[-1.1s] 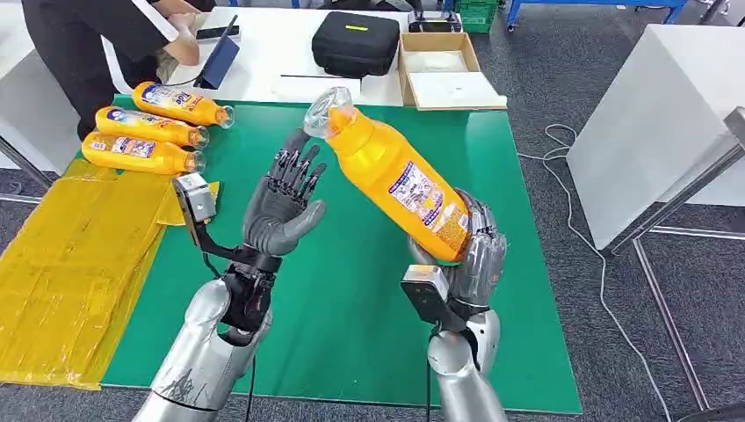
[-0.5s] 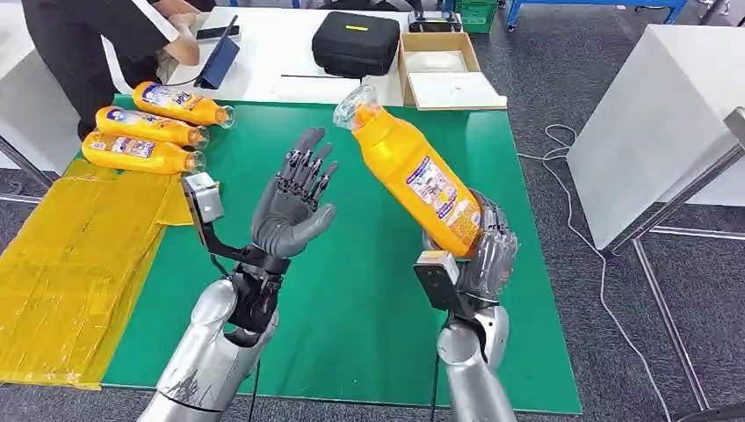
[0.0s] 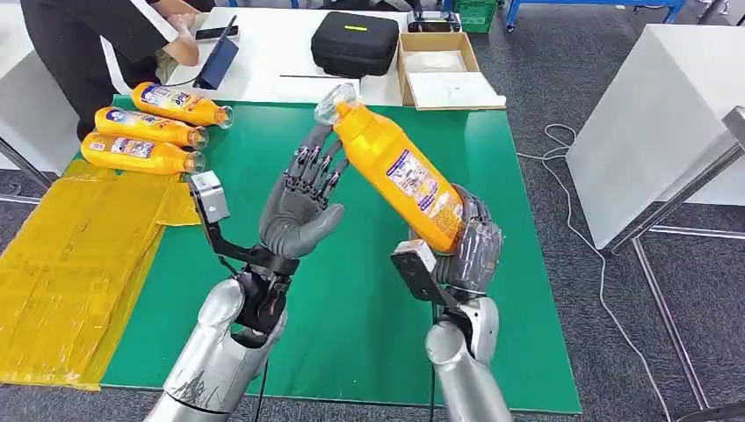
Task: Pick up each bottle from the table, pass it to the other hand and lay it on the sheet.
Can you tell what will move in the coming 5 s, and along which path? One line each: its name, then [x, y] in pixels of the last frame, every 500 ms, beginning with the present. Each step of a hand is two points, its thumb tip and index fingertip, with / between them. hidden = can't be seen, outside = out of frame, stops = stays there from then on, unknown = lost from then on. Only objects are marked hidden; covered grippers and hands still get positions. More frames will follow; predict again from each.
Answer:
orange bottle with clear cap: [396, 173] [391, 170] [366, 169] [341, 168] [314, 166] [284, 170] [265, 174] [262, 176] [256, 171] [212, 164] [173, 168]
left robot hand: [341, 207]/[347, 161] [338, 205]/[343, 161] [340, 199]/[345, 153] [342, 194]/[346, 145] [334, 186]/[337, 139] [314, 183]/[320, 146] [301, 182]/[310, 153] [297, 180]/[310, 163] [290, 175]/[300, 157] [258, 167]/[258, 156] [224, 173]/[170, 165]
right robot hand: [413, 230]/[448, 188] [409, 227]/[443, 187] [395, 227]/[426, 180] [381, 227]/[409, 174] [355, 228]/[381, 173] [332, 233]/[354, 176] [316, 236]/[335, 177] [311, 239]/[334, 178] [298, 248]/[347, 176] [326, 271]/[405, 183] [395, 311]/[504, 220]

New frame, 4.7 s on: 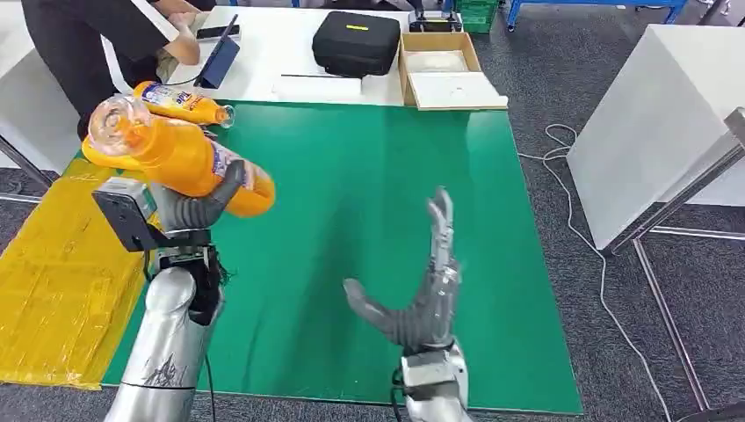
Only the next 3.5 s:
orange bottle with clear cap: [184, 161] [165, 173] [176, 218] [175, 254] [125, 257] [84, 251] [97, 238] [102, 212]
left robot hand: [239, 163]/[233, 156] [214, 180]/[128, 170] [186, 230]/[192, 185] [192, 261]/[201, 228] [146, 263]/[150, 229] [108, 260]/[104, 219] [120, 264]/[110, 206] [142, 258]/[130, 199]
right robot hand: [348, 283]/[440, 189] [426, 330]/[547, 240] [455, 340]/[575, 256] [449, 340]/[558, 258] [438, 340]/[537, 251] [433, 338]/[530, 247] [430, 335]/[527, 244] [428, 332]/[524, 242]

